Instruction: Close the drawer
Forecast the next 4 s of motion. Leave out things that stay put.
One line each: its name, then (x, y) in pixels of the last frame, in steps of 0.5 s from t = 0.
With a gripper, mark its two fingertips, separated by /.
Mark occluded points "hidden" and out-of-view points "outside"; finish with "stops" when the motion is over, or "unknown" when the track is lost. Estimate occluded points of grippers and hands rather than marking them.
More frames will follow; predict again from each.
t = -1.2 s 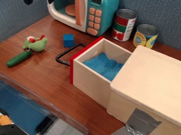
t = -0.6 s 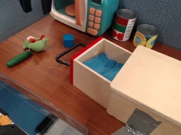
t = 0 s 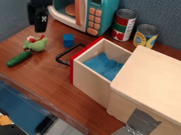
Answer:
wooden drawer with red front: (101, 72) (101, 72) (101, 72) (101, 72) (102, 73) (108, 78) (126, 89) (137, 96) (140, 98)
black robot gripper: (32, 24)/(40, 31) (49, 30)/(45, 37) (58, 40)/(44, 45) (63, 46)/(49, 53) (68, 50)/(55, 58) (72, 56)/(59, 65) (87, 64)/(75, 74) (96, 70)/(84, 79) (86, 67)/(76, 77)

